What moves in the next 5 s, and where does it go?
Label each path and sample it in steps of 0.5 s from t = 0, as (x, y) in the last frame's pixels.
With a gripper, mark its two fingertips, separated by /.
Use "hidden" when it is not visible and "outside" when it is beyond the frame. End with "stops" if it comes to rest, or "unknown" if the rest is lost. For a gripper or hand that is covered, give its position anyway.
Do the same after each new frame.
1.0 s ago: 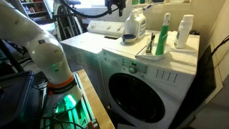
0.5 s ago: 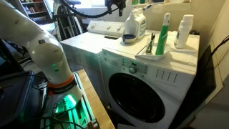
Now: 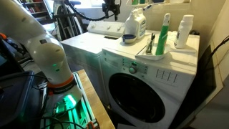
blue and white bowl: (129, 39) (129, 39) (129, 39) (129, 39) (129, 39) (129, 39) (129, 39) (129, 39) (129, 38) (125, 36) (120, 32)
black robot gripper: (116, 20)/(107, 18) (125, 35)/(119, 31) (132, 38)/(126, 35) (135, 43)/(134, 38) (135, 44)/(135, 39) (135, 44)/(134, 38) (134, 43)/(132, 39) (132, 42)/(131, 39) (131, 41)/(131, 40) (128, 38)/(127, 37) (124, 35)/(123, 34)

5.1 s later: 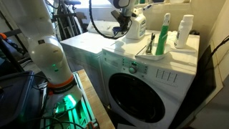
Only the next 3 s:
blue and white bowl: (119, 31) (109, 33) (99, 35) (96, 37) (96, 39) (101, 41) (101, 41)
black robot gripper: (123, 34)/(122, 33) (113, 35)/(113, 34) (104, 35)/(103, 35) (101, 39)/(99, 38) (100, 41)/(99, 40) (105, 43)/(104, 41) (107, 42)/(103, 40)

